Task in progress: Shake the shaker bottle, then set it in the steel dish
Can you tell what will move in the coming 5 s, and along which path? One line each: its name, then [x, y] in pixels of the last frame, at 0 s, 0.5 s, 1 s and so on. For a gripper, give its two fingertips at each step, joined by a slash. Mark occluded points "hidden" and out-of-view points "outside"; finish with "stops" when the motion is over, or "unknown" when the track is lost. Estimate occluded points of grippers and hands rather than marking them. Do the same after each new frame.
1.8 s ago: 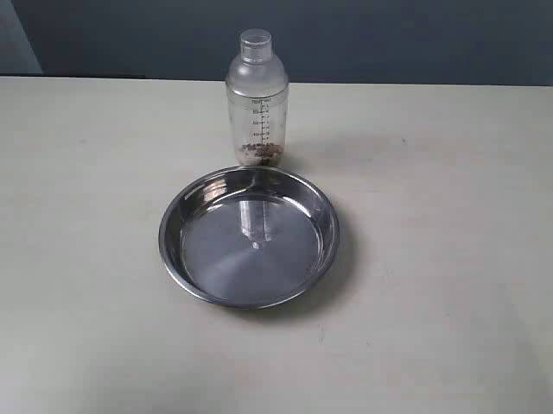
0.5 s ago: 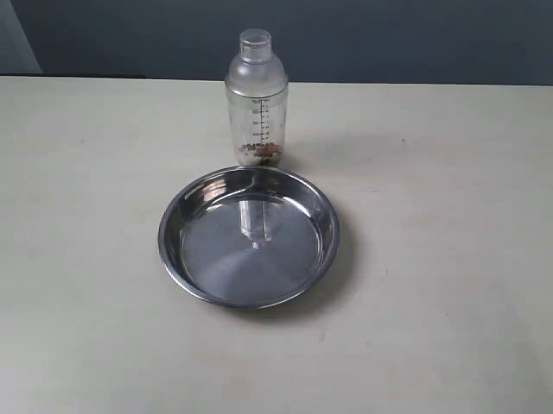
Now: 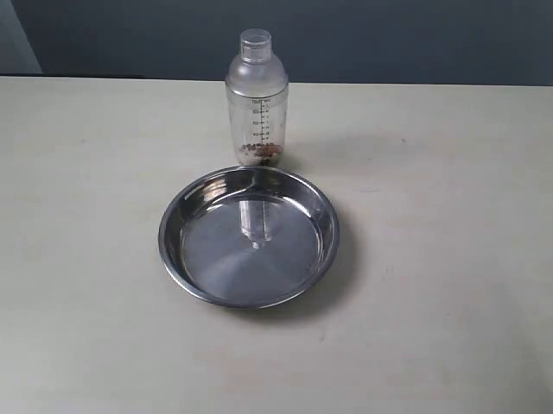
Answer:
clear plastic shaker bottle: [257, 101] [257, 101] [257, 101] [257, 101] [257, 101] [268, 97] [268, 96] [264, 79] [265, 92] [249, 61] [242, 96]
robot's left gripper: outside [169, 24]/[190, 33] [210, 97]/[258, 127] [237, 79]/[279, 108] [257, 82]/[292, 110] [270, 88]/[310, 112] [279, 96]/[312, 114] [273, 89]/[308, 107] [280, 10]/[326, 24] [262, 105]/[313, 127] [262, 108]/[319, 130]

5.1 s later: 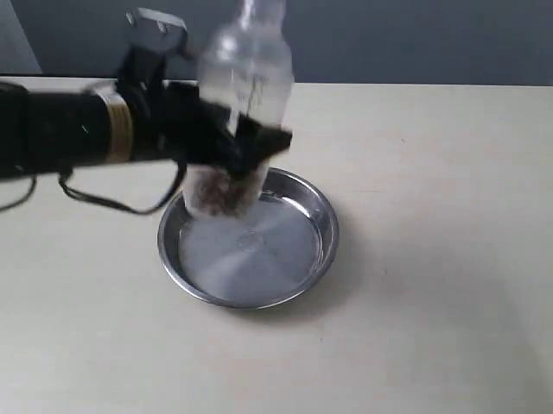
clear plastic shaker bottle: [242, 107] [231, 129] [218, 17] [226, 152] [219, 30] [228, 97] [232, 86] [227, 70] [214, 85] [193, 110] [217, 139]
robot's left gripper: [251, 103]/[308, 126] [242, 124]/[299, 148] [236, 34]/[304, 56] [231, 150]/[289, 178] [233, 36]/[303, 62] [236, 113]/[298, 140] [234, 82]/[300, 107] [233, 138]/[292, 167] [233, 93]/[296, 121] [266, 145]/[323, 181] [199, 133]/[258, 143]

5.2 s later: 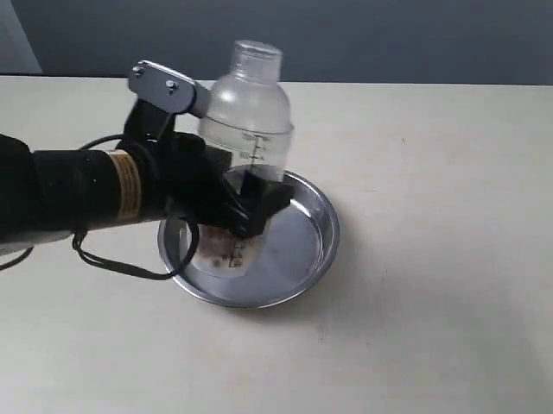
clear plastic shaker bottle: [242, 160] [219, 66] [229, 17] [237, 64] [233, 72] [244, 48] [251, 111] [243, 74] [246, 72] [249, 139] [257, 124]
robot's left gripper: [242, 160]/[298, 188] [225, 62]/[290, 77] [248, 43]/[315, 59] [245, 63]/[312, 85] [249, 24]/[320, 46] [245, 126]/[306, 150] [257, 16]/[331, 40] [262, 76]/[328, 104] [247, 122]/[308, 152] [258, 5]/[334, 33] [265, 54]/[333, 86]

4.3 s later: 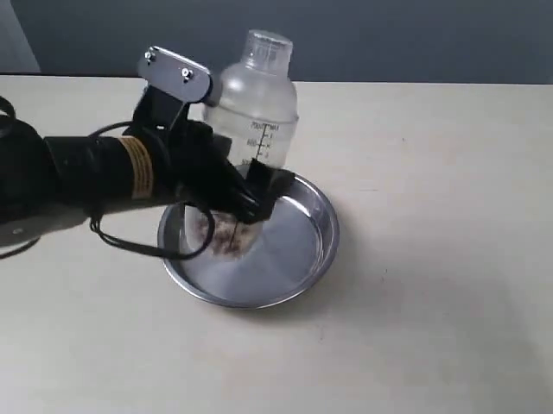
clear plastic shaker bottle: [246, 145] [254, 130] [262, 115] [264, 62] [247, 141] [257, 128] [271, 151] [276, 86] [281, 74] [278, 55] [276, 59]
robot's left gripper: [247, 141]/[307, 170] [264, 87]/[330, 117] [272, 99]/[334, 135] [269, 65]/[335, 97] [245, 132]/[304, 166] [262, 112]/[321, 135] [289, 52]/[357, 82] [280, 115]/[340, 143] [269, 112]/[330, 141] [282, 39]/[352, 67] [270, 120]/[331, 146]

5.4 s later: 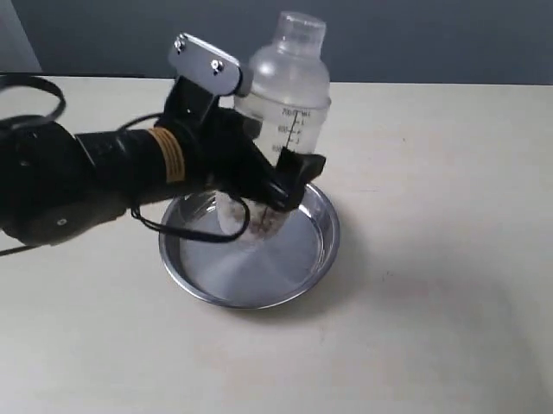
clear plastic shaker bottle: [276, 129] [282, 84] [289, 103] [290, 129] [269, 171] [259, 169] [262, 175] [264, 180] stops
robot's left gripper: [273, 113]/[334, 145] [282, 58]/[352, 87] [285, 111]/[348, 141] [284, 120]/[342, 147] [258, 158]/[311, 177] [250, 157]/[304, 175] [250, 159]/[314, 189] [245, 87]/[320, 122] [201, 16]/[205, 18] [18, 7]/[18, 7] outside

